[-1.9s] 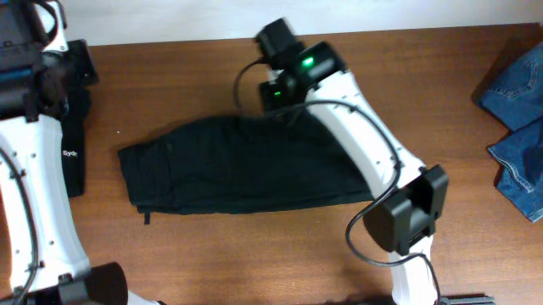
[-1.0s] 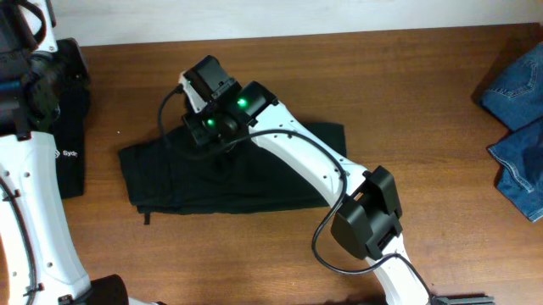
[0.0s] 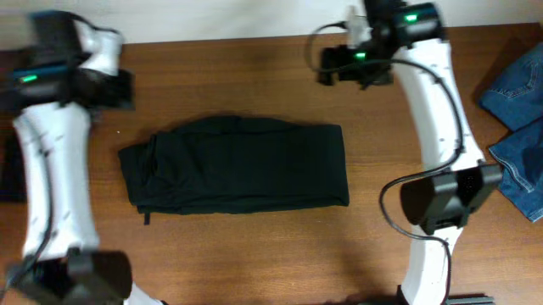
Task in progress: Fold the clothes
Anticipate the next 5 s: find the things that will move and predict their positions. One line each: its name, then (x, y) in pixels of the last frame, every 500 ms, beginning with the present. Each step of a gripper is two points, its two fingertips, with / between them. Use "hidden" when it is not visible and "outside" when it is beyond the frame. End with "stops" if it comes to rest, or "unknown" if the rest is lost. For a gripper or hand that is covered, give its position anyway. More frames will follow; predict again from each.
black pants: (236, 166) (236, 166) (236, 166) (236, 166) (237, 165) (286, 148) (342, 130) (310, 141) (288, 148) (289, 148) (293, 143)
robot's left gripper: (126, 91)/(126, 91) (182, 153)/(182, 153) (183, 179)/(183, 179) (183, 179)/(183, 179) (183, 179)/(183, 179) (171, 114)/(171, 114) (158, 65)/(158, 65) (153, 68)/(153, 68) (141, 67)/(141, 67) (140, 64)/(140, 64) (134, 53)/(134, 53)
robot's right gripper: (320, 80)/(359, 80) (370, 98)/(409, 102) (355, 140)/(386, 144) (330, 162)/(346, 164) (302, 163)/(313, 160) (351, 142)/(351, 142) (399, 95)/(399, 95) (317, 115)/(317, 115) (266, 147)/(292, 132) (257, 168)/(278, 150) (276, 150)/(306, 126)

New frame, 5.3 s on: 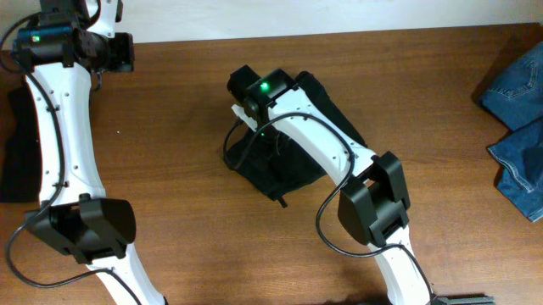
black pants: (295, 140) (295, 140) (295, 140) (288, 145) (269, 158) (272, 153) (275, 151) (277, 150) (277, 150) (274, 152) (272, 153)
robot's left gripper: (126, 53)/(126, 53) (128, 53)/(128, 53) (128, 53)/(128, 53) (129, 53)/(129, 53) (132, 59)/(132, 59) (192, 115)/(192, 115) (227, 146)/(227, 146) (234, 184)/(234, 184) (240, 186)/(240, 186) stops
robot's right gripper: (263, 163)/(290, 136) (262, 161)/(288, 134) (283, 156)/(295, 143) (287, 137)/(287, 137) (267, 134)/(267, 134) (272, 117)/(272, 117) (280, 111)/(280, 111) (286, 107)/(286, 107) (283, 114)/(283, 114) (275, 125)/(275, 125) (255, 142)/(255, 142)

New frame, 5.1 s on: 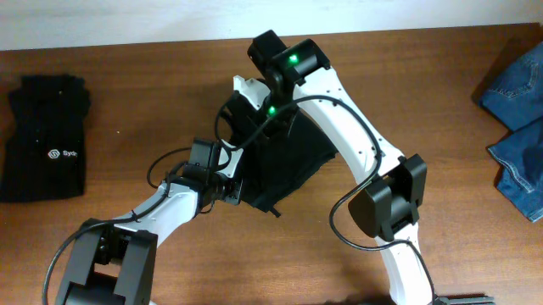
black pants: (271, 153) (269, 157) (266, 160) (264, 161) (264, 161) (264, 161) (265, 161) (279, 148) (302, 127) (309, 124) (310, 123)
robot's left gripper: (243, 184)/(243, 184) (178, 124)/(178, 124) (92, 103)/(98, 102) (93, 100)/(103, 99) (186, 148)/(206, 150) (212, 152)/(238, 156) (186, 140)/(223, 144) (179, 137)/(219, 140) (184, 133)/(227, 136) (228, 124)/(260, 126) (248, 128)/(272, 126)
robot's right gripper: (256, 142)/(256, 142) (255, 142)/(256, 142) (255, 157)/(255, 157) (255, 170)/(274, 142) (307, 97)/(307, 97) (281, 120)/(281, 120) (254, 153)/(254, 153) (271, 137)/(271, 137) (309, 116)/(309, 116) (327, 73)/(345, 74) (367, 73)/(367, 73)

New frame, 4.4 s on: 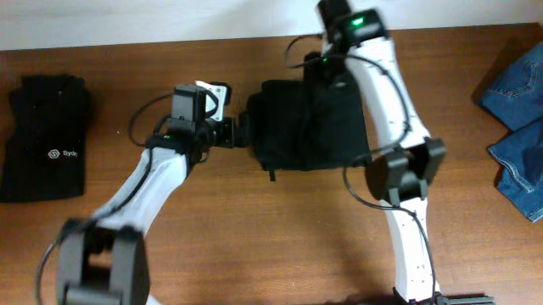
robot's left gripper: (218, 120)/(253, 124) (248, 127)/(273, 126) (220, 135)/(243, 124) (232, 138)/(254, 126) (250, 133)/(272, 124) (252, 129)/(271, 119) (252, 140)/(272, 129) (257, 135)/(276, 126) (258, 137)/(278, 128) (265, 134)/(284, 127) (275, 132)/(281, 129)
robot's right gripper: (310, 83)/(338, 85) (367, 73)/(367, 73) (365, 76)/(365, 76) (365, 75)/(365, 75) (372, 90)/(372, 90) (380, 116)/(380, 116) (379, 115)/(379, 115) (364, 119)/(364, 119) (355, 122)/(355, 122) (348, 123)/(348, 123) (348, 124)/(348, 124)

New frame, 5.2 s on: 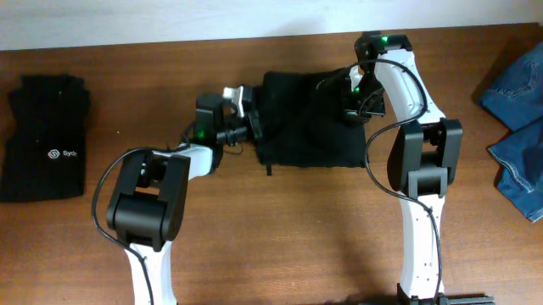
black pants: (310, 119) (279, 87) (283, 93) (282, 99) (282, 99) (282, 99) (282, 99) (285, 96) (290, 93) (270, 70) (207, 53)
robot's left gripper: (280, 118)/(281, 118) (255, 83)/(256, 82) (253, 95)/(254, 94) (247, 113)/(249, 111) (240, 119)/(256, 108) (214, 121)/(235, 102) (224, 118)/(243, 99) (236, 118)/(255, 100) (260, 108)/(262, 106) (244, 62)/(246, 60) (207, 57)/(211, 54)
robot's right gripper: (349, 127)/(349, 127) (373, 57)/(373, 57) (375, 56)/(375, 56) (346, 65)/(346, 65) (316, 86)/(316, 86) (315, 88)/(315, 88) (315, 88)/(315, 88) (317, 88)/(317, 88) (321, 88)/(321, 88) (335, 69)/(335, 69) (342, 53)/(342, 53)

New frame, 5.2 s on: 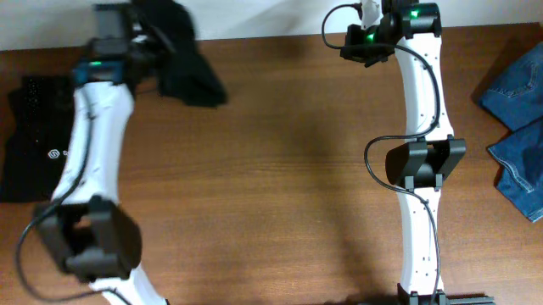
black pants: (176, 53) (94, 62) (36, 73) (41, 97) (38, 114) (44, 136) (41, 140) stops
robot's left gripper: (161, 47)/(165, 43) (68, 75)/(70, 69) outside (17, 90)/(18, 84) (13, 127)/(13, 122) (40, 167)/(39, 161) (32, 176)/(30, 170) (35, 198)/(19, 163) (19, 234)/outside (22, 164)/(52, 126) (54, 150)/(97, 124)
robot's right gripper: (342, 54)/(342, 54) (341, 55)/(341, 55) (339, 60)/(339, 60) (324, 67)/(324, 67) (320, 71)/(320, 71) (320, 72)/(320, 72) (321, 76)/(321, 76) (321, 76)/(321, 76) (321, 76)/(321, 76) (334, 72)/(334, 72) (337, 45)/(379, 43)

